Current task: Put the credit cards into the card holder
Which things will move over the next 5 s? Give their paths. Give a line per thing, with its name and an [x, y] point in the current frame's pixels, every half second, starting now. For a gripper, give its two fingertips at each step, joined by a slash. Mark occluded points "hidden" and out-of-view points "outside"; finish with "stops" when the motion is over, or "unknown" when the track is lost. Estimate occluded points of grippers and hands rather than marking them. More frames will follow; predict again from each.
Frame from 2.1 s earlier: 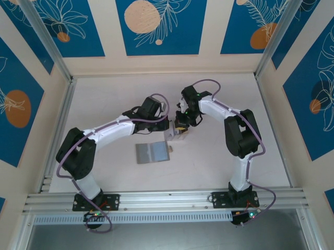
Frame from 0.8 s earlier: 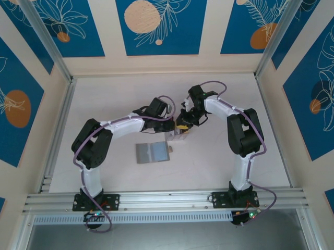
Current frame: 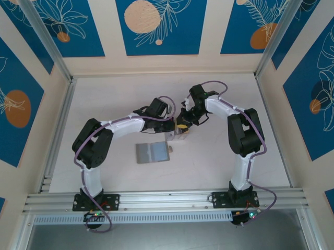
orange credit card: [176, 128] [177, 127] [179, 126] [180, 125] [181, 125] [181, 125] [182, 125] [183, 124] [183, 124] [183, 124] [187, 121]
robot's left gripper: [174, 128]/[174, 128] [175, 126]/[175, 126] [177, 126]/[177, 126] [179, 126]/[179, 126] stops
robot's right gripper: [177, 126]/[178, 126] [178, 127]/[178, 127] [180, 125]/[180, 125] [182, 125]/[183, 126] [182, 125]/[183, 125] [183, 125]/[183, 125] [184, 125]/[184, 125] [185, 123]/[186, 123] [184, 123]/[188, 124] [185, 124]/[185, 124] [188, 121]/[189, 121]

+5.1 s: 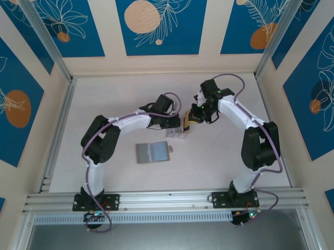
orange credit card: [187, 120] [172, 129] [157, 138] [154, 144] [153, 145] [153, 147] [153, 147] [153, 150] [154, 153] stops
robot's left gripper: [179, 124]/[179, 124] [156, 136]/[157, 135] [141, 154]/[141, 154] stops
robot's right gripper: [189, 121]/[190, 121] [175, 127]/[176, 127] [158, 142]/[158, 142] [157, 146]/[157, 146] [156, 148]/[156, 148] [157, 150]/[157, 150] [156, 150]/[156, 150] [155, 152]/[156, 152] [158, 157]/[159, 157] stops

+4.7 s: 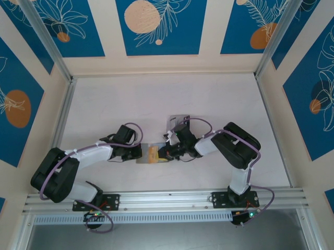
orange credit card: [153, 154] [151, 153] [150, 152] [147, 152] stops
robot's right gripper: [156, 158]/[156, 158] [156, 155]/[156, 155] [155, 154]/[155, 154] [150, 156]/[150, 156] [153, 155]/[158, 155] [156, 152]/[156, 152] [150, 154]/[151, 154] [151, 154]/[151, 154] [154, 152]/[154, 152] [151, 153]/[151, 153] [149, 150]/[150, 150]

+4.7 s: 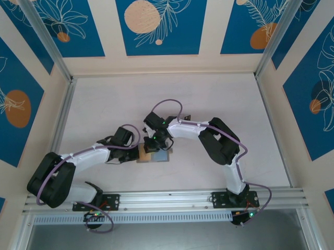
robot's left gripper: [137, 156]/[138, 156] [137, 156]/[138, 156] [137, 156]/[138, 156] [137, 156]/[138, 156] [138, 156]/[138, 156] [138, 156]/[138, 156] [138, 155]/[138, 155] [136, 155]/[136, 155] [131, 149]/[132, 149] [137, 150]/[138, 150] [140, 152]/[141, 151]
robot's right gripper: [147, 153]/[147, 153] [156, 145]/[156, 145] [160, 148]/[160, 148] [156, 149]/[161, 149] [150, 150]/[157, 149] [155, 151]/[155, 151] [150, 149]/[151, 149] [146, 149]/[151, 148] [146, 155]/[147, 155] [154, 139]/[158, 139] [181, 123]/[186, 123]

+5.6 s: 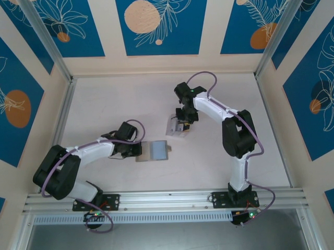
white credit card: [176, 124] [176, 124] [177, 124] [177, 124] [177, 123] [160, 135] [146, 142] [148, 145] [149, 142] stops
robot's right gripper: [181, 123]/[185, 123] [181, 124]/[184, 124] [179, 122]/[182, 122] [178, 124]/[180, 124] [180, 117]/[180, 117] [158, 134]/[158, 134] [146, 141]/[146, 141] [149, 145]/[149, 144] stops

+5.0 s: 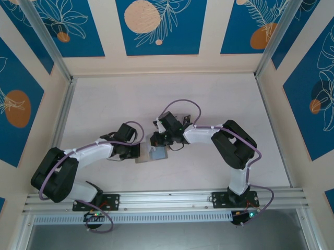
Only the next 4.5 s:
white credit card: [151, 144] [152, 145] [153, 145] [151, 146] [150, 147] [150, 148] [150, 150] [149, 151] stops
robot's right gripper: [151, 144]/[151, 144] [152, 146]/[153, 146] [153, 145]/[154, 145] [151, 146]/[152, 146] [151, 147]/[151, 147] [150, 148]/[150, 148] [151, 151]/[151, 151] [148, 151]/[149, 151] [145, 152]/[149, 153] [156, 155]/[156, 155]

